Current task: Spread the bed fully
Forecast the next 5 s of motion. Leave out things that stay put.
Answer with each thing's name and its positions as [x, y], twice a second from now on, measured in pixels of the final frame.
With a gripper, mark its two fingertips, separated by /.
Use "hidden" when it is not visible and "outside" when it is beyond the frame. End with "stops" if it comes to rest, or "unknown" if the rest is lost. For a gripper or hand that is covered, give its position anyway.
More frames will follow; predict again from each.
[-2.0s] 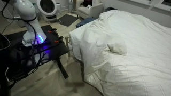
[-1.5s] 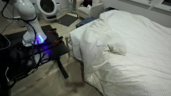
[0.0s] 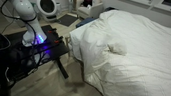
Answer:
gripper: outside outside outside outside outside [124, 8]/[123, 4] [124, 17]/[123, 13] [123, 25]/[123, 21] [118, 31]/[118, 27] [114, 36]/[114, 32] [113, 37]/[113, 32]

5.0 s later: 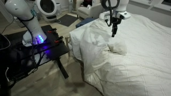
gripper: [113, 37]/[113, 32] [110, 41]/[109, 36] [110, 45]/[108, 40] [109, 48]/[107, 43] [111, 47]/[110, 42] [111, 46]/[110, 43] [112, 43]/[112, 42] [116, 36]/[116, 36] [120, 25]/[120, 25] [121, 12]/[121, 11] [111, 4]/[111, 3]

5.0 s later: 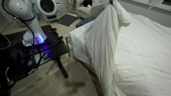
white duvet: [129, 52] [128, 51] [128, 51] [127, 50] [125, 50] [124, 49] [123, 50] [123, 52] stops
gripper: [111, 4]/[111, 3] [101, 0]/[101, 0] outside outside outside outside outside outside outside outside [90, 3]/outside

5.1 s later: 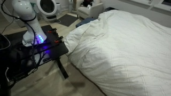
gripper: [91, 4]/outside [93, 12]/[89, 7] [92, 18]/[89, 14] [92, 21]/[89, 17] [93, 21]/[89, 17] [92, 23]/[89, 19] [93, 28]/[89, 24] [93, 28]/[89, 24] [92, 27]/[89, 23] [91, 29]/[89, 26] [91, 28]/[90, 27]

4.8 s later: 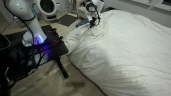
gripper: [91, 28]/[90, 27] [90, 27]/[90, 27] [85, 25]/[85, 24] [80, 21]/[80, 21] [76, 19]/[76, 18] [70, 19]/[70, 19] [66, 19]/[66, 19] [62, 18]/[62, 18] [60, 17]/[60, 17] stops

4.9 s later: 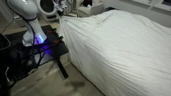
gripper: [60, 18]/[60, 18] [56, 20]/[56, 20] [54, 21]/[54, 21] [54, 22]/[54, 22] [54, 21]/[53, 21] [55, 20]/[52, 19] [65, 19]/[60, 17] [71, 18]/[68, 16] [76, 14]/[73, 12] [81, 13]/[78, 10] [85, 10]/[82, 8]

